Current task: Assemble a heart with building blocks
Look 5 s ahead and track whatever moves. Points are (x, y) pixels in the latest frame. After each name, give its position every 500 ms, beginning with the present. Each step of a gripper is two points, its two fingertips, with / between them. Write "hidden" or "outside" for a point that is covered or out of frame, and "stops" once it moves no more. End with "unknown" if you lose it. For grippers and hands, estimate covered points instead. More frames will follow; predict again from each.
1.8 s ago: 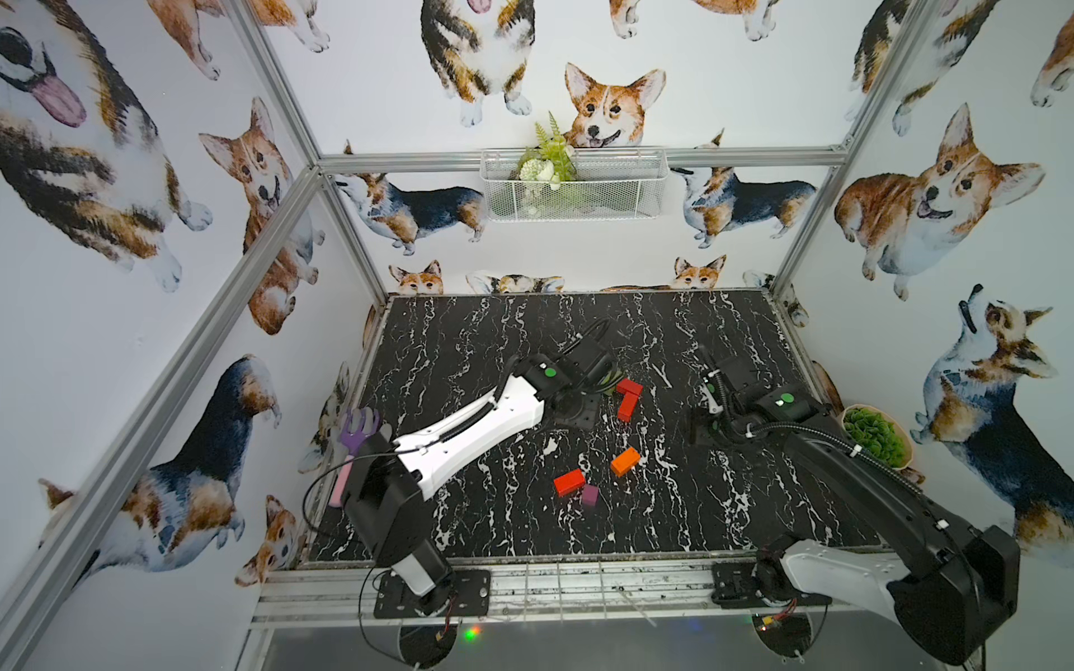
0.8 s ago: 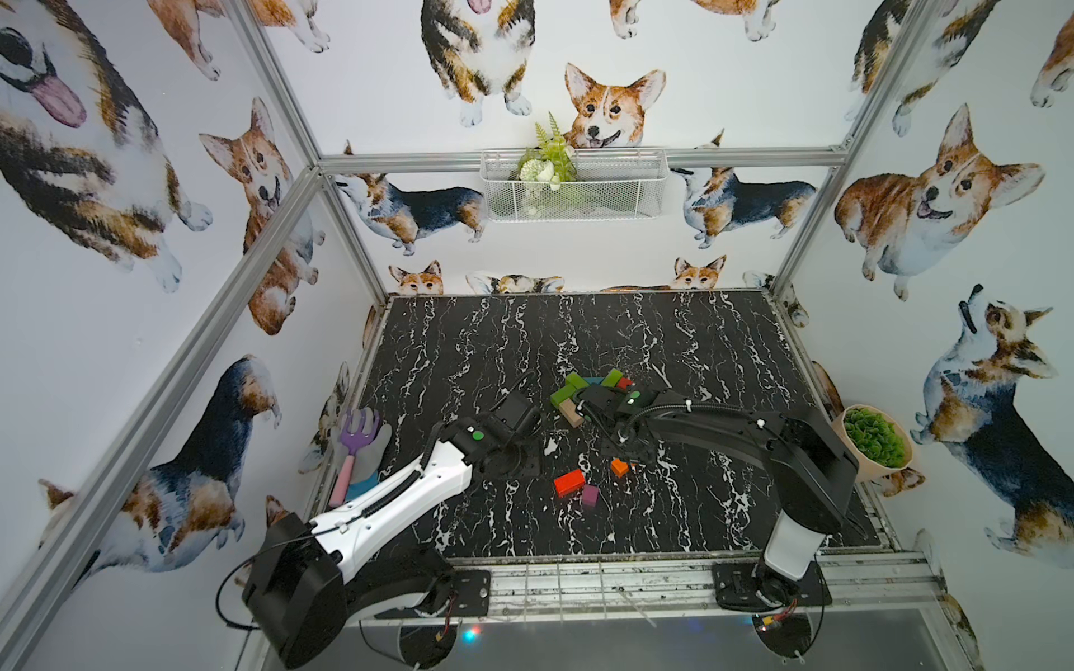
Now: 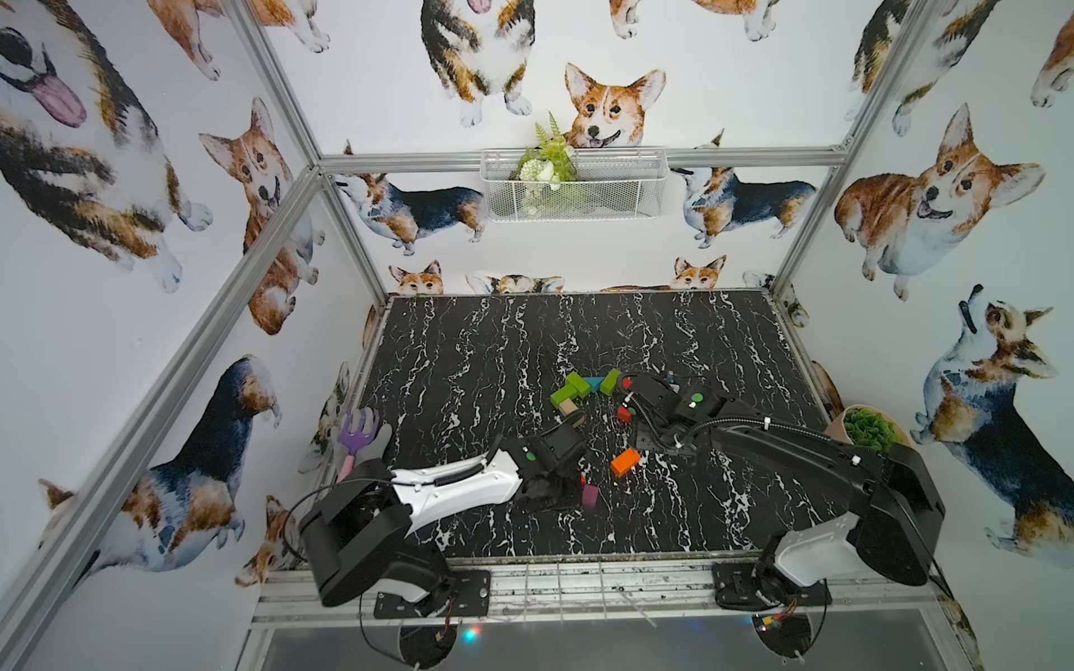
red rectangular block: (569, 481) (562, 451) hidden hidden hidden hidden hidden hidden hidden hidden (587, 431)
left gripper: (562, 476)/(577, 493) (549, 450)/(566, 441) (514, 460)/(533, 456) (480, 469)/(501, 472) (462, 474)/(484, 479) (463, 470)/(486, 475) (464, 467)/(487, 472) (467, 463)/(490, 468) (468, 461)/(492, 466) (468, 461)/(492, 466) (482, 450)/(507, 456)
right gripper: (636, 448)/(639, 424) (619, 458)/(618, 431) (604, 459)/(598, 435) (589, 461)/(579, 439) (584, 458)/(574, 440) (585, 452)/(584, 436) (585, 445)/(594, 432) (582, 440)/(596, 428) (581, 438)/(596, 426) (581, 438)/(596, 426) (614, 436)/(606, 414)

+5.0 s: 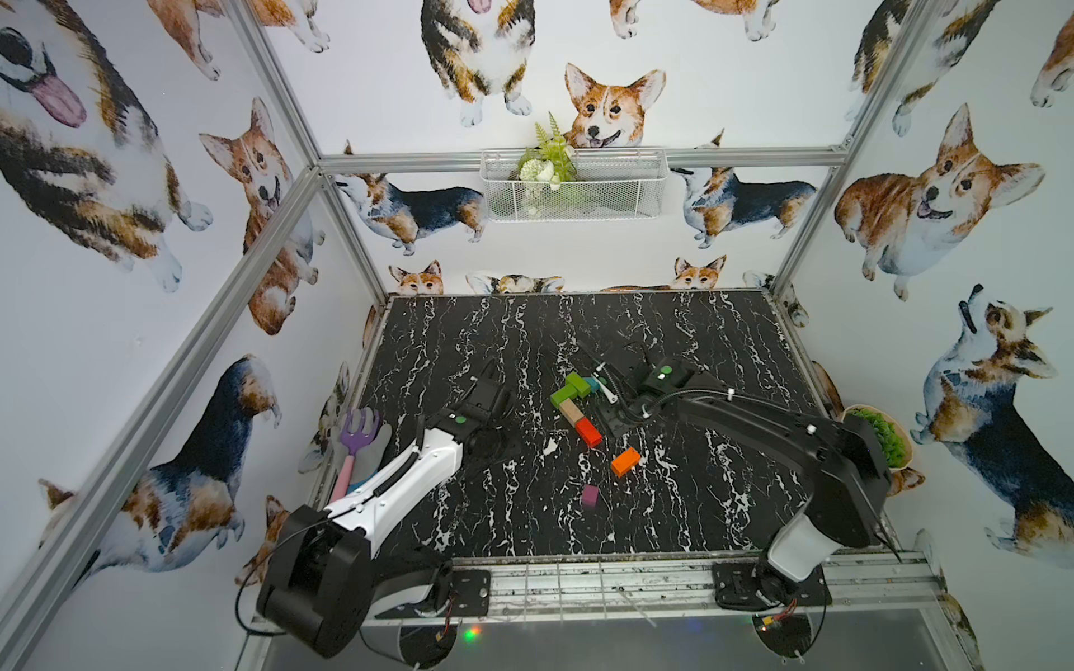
orange rectangular block: (624, 461) (624, 461) (624, 461) (622, 453) (617, 437) stops
left gripper: (482, 450)/(507, 456) (574, 448)/(598, 464) (620, 450)/(640, 468) (615, 446)/(632, 459) (608, 432)/(627, 441) (606, 429)/(627, 436) stops
right gripper: (614, 436)/(606, 414) (692, 435)/(691, 410) (733, 434)/(737, 407) stops

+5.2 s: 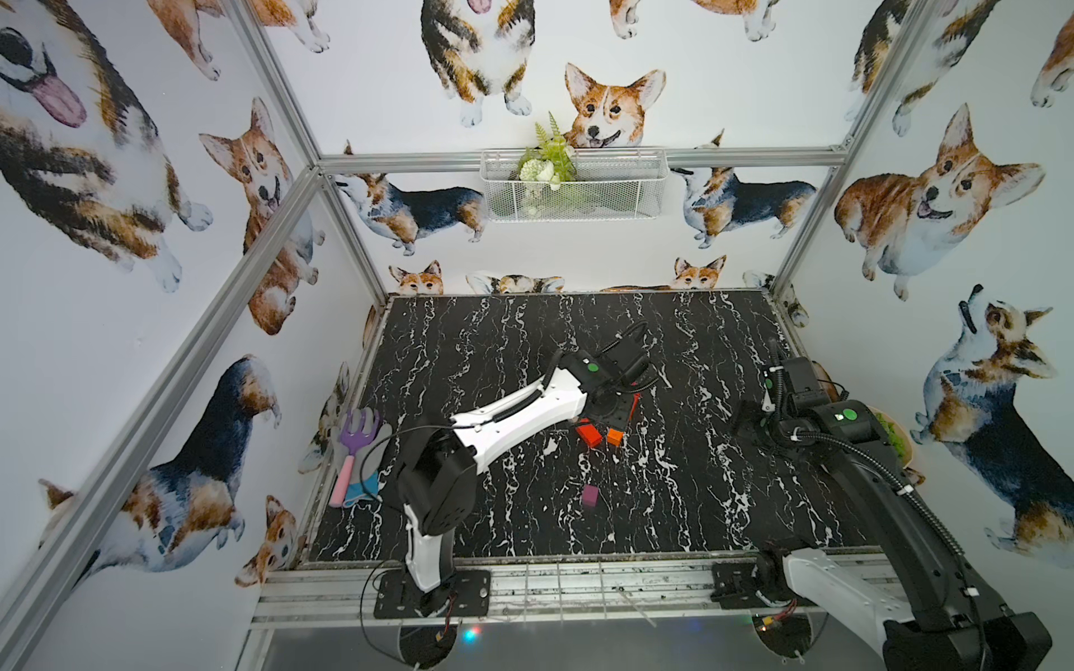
purple cube: (589, 495) (589, 495) hidden hidden (609, 468) hidden hidden hidden hidden hidden hidden
left gripper: (601, 423)/(628, 429) (559, 492)/(579, 508) (581, 493)/(599, 503) (593, 467)/(610, 478) (536, 464)/(560, 470) (502, 468)/(527, 473) (503, 463)/(529, 468) stops
right gripper: (735, 434)/(738, 408) (715, 436)/(718, 409) (715, 436)/(718, 409) (708, 448)/(712, 421) (651, 480)/(650, 449) (604, 485)/(611, 460) (602, 476)/(613, 460) (597, 460)/(611, 446) stops

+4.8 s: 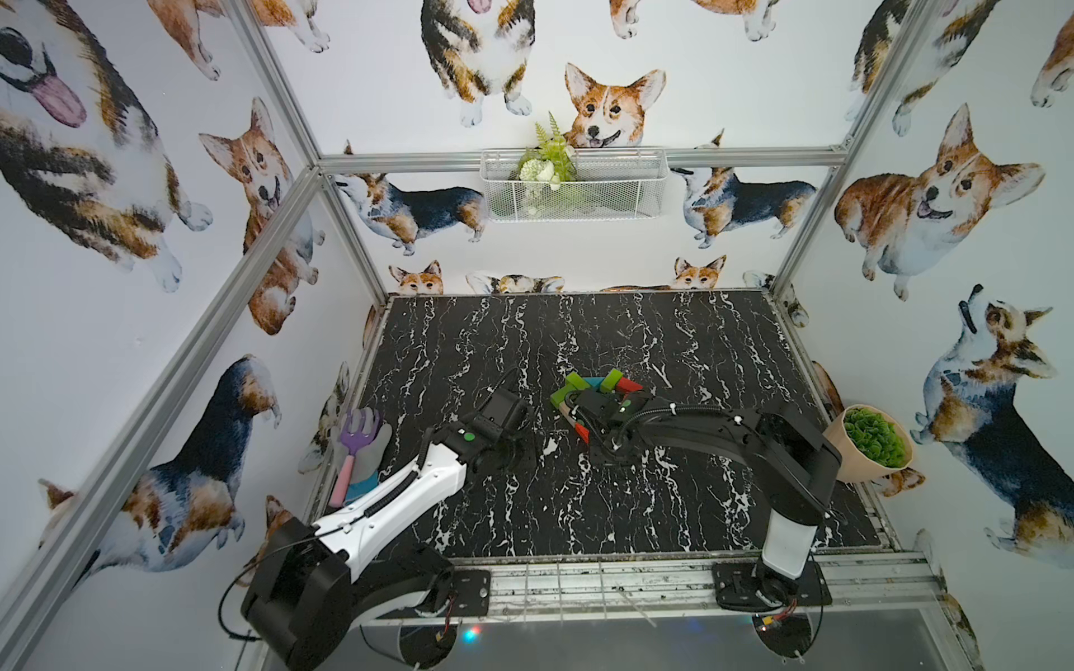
left gripper: (510, 460)/(535, 465) (510, 460)/(535, 465) (510, 460)/(535, 465) (512, 460)/(537, 465) (512, 452)/(537, 459) (504, 436)/(529, 443) (490, 437)/(516, 444) (482, 449)/(507, 456) (480, 453)/(505, 460) (480, 453)/(505, 460) (480, 439)/(505, 445)
right gripper: (599, 453)/(613, 440) (599, 453)/(613, 440) (597, 453)/(613, 438) (604, 453)/(616, 434) (669, 445)/(675, 422) (697, 440)/(700, 417) (680, 443)/(683, 421) (642, 452)/(645, 433) (621, 454)/(626, 438) (618, 452)/(623, 437) (637, 442)/(642, 424)

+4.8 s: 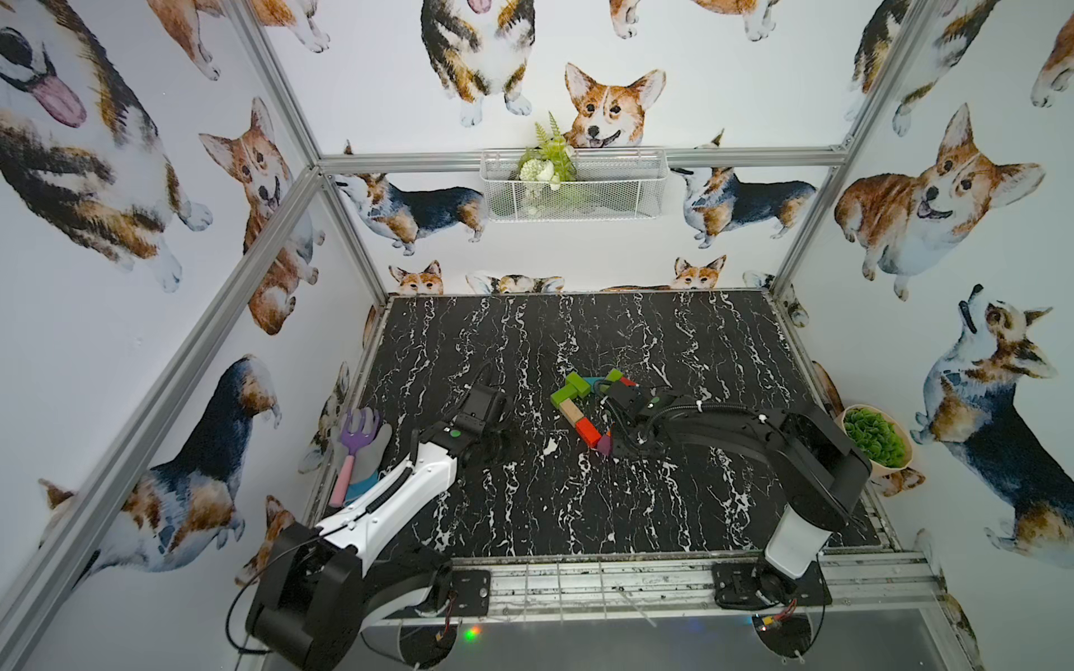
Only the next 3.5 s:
left gripper: (480, 453)/(505, 460) (480, 418)/(505, 424) (458, 384)/(481, 380) (421, 367)/(438, 356) (420, 374)/(433, 371) (430, 372)/(443, 371) stops
right gripper: (616, 451)/(621, 436) (669, 427)/(673, 407) (718, 400)/(729, 385) (746, 384)/(767, 382) (757, 385)/(773, 382) (761, 374)/(773, 375) (754, 367)/(765, 371) (754, 367)/(765, 371)

